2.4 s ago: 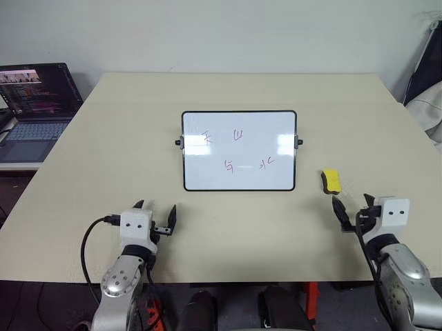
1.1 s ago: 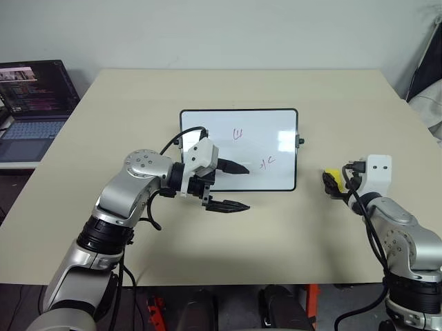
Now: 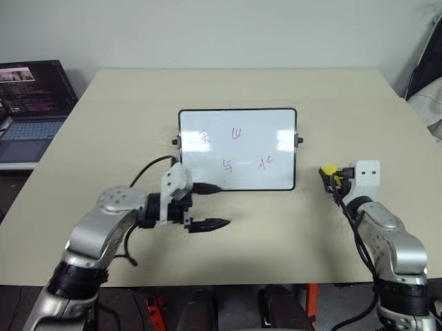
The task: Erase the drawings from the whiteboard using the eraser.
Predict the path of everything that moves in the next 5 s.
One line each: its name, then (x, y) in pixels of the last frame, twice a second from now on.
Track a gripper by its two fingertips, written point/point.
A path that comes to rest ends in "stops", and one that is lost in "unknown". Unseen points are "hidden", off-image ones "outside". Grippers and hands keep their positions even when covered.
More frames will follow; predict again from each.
yellow and black eraser: (331, 177) (288, 167) (269, 171) (265, 175) (271, 167) (282, 166) (275, 179) (276, 200) (266, 204) (257, 192) (249, 174)
left gripper: (222, 190)/(231, 221) (214, 191)/(226, 221) (216, 190)/(227, 220) (217, 190)/(228, 220) (219, 191)/(230, 222) (219, 192)/(230, 223) (212, 195)/(224, 223) (183, 194)/(201, 214) (169, 194)/(190, 212) (172, 191)/(192, 211) (179, 189)/(199, 210)
right gripper: (320, 170)/(338, 170) (275, 166)/(292, 161) (262, 174)/(274, 166) (259, 179)/(269, 169) (267, 171)/(276, 161) (278, 170)/(287, 160) (268, 181)/(279, 172) (262, 203)/(277, 194) (249, 208)/(265, 197) (243, 197)/(257, 186) (241, 180)/(250, 168)

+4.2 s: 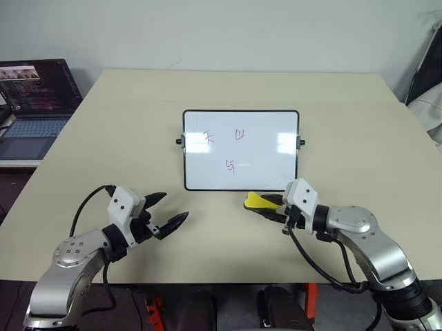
yellow and black eraser: (261, 202) (254, 185) (246, 167) (244, 165) (254, 170) (269, 181) (268, 167) (254, 150) (244, 138) (236, 128) (235, 120)
left gripper: (167, 193)/(189, 212) (175, 190)/(195, 211) (183, 188)/(201, 210) (187, 187)/(205, 209) (182, 182)/(202, 203) (174, 174)/(196, 192) (175, 170)/(198, 189) (183, 165)/(204, 184) (189, 167)/(210, 186) (190, 169)/(211, 189) (189, 173)/(210, 192)
right gripper: (244, 207)/(260, 196) (242, 190)/(254, 179) (240, 173)/(248, 161) (240, 170)/(247, 159) (246, 174)/(256, 164) (255, 183)/(271, 176) (253, 167)/(271, 161) (242, 152)/(256, 144) (238, 143)/(247, 132) (231, 134)/(240, 122) (231, 125)/(240, 113)

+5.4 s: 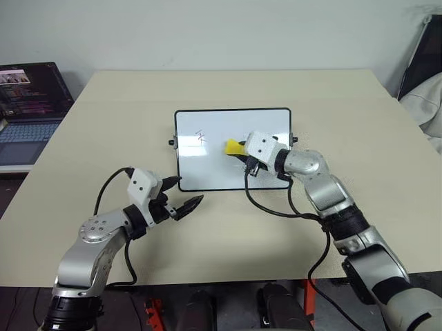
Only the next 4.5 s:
yellow and black eraser: (238, 149) (237, 154) (236, 159) (225, 152) (203, 139) (204, 145) (225, 152) (269, 163) (314, 175) (331, 179)
left gripper: (182, 178)/(204, 195) (172, 171)/(196, 187) (163, 164)/(188, 180) (160, 160)/(186, 174) (164, 157)/(189, 172) (169, 161)/(194, 177) (188, 165)/(211, 184) (223, 169)/(240, 193) (257, 172)/(269, 203) (265, 174)/(276, 206)
right gripper: (230, 154)/(240, 143) (226, 158)/(239, 148) (222, 161)/(239, 153) (213, 155)/(228, 147) (200, 146)/(206, 134) (201, 151)/(206, 139) (221, 156)/(228, 146) (263, 163)/(275, 157) (304, 169)/(321, 167) (320, 168)/(347, 170)

